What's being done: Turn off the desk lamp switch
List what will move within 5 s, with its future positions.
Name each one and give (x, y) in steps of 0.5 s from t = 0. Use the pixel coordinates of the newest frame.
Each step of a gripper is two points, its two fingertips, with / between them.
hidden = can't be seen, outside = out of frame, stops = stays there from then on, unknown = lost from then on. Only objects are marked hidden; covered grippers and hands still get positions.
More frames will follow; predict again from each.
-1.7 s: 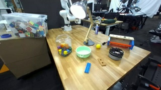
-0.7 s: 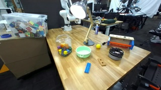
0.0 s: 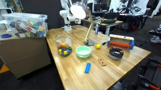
gripper: (149, 15)/(147, 15) (148, 16)/(146, 15) (135, 15)/(131, 14) (118, 18)/(113, 18) (116, 18)/(111, 18) (116, 18)/(112, 18) (112, 20)/(110, 22) (109, 22)/(106, 25) (108, 22)/(106, 24) (107, 25)/(104, 27) (104, 29)/(102, 31)

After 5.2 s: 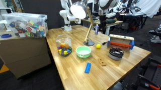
gripper: (103, 31)/(102, 32) (104, 33)/(104, 33) (104, 34)/(104, 34) (104, 34)/(104, 34) (104, 34)/(104, 34) (104, 37)/(104, 37) (103, 40)/(103, 40) (104, 41)/(104, 41) stops

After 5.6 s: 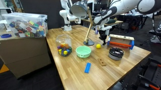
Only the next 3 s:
gripper: (105, 43)/(105, 43) (104, 40)/(104, 40) (104, 36)/(104, 36) (106, 32)/(106, 32) (114, 29)/(114, 29) (124, 29)/(124, 29) (129, 32)/(129, 32)

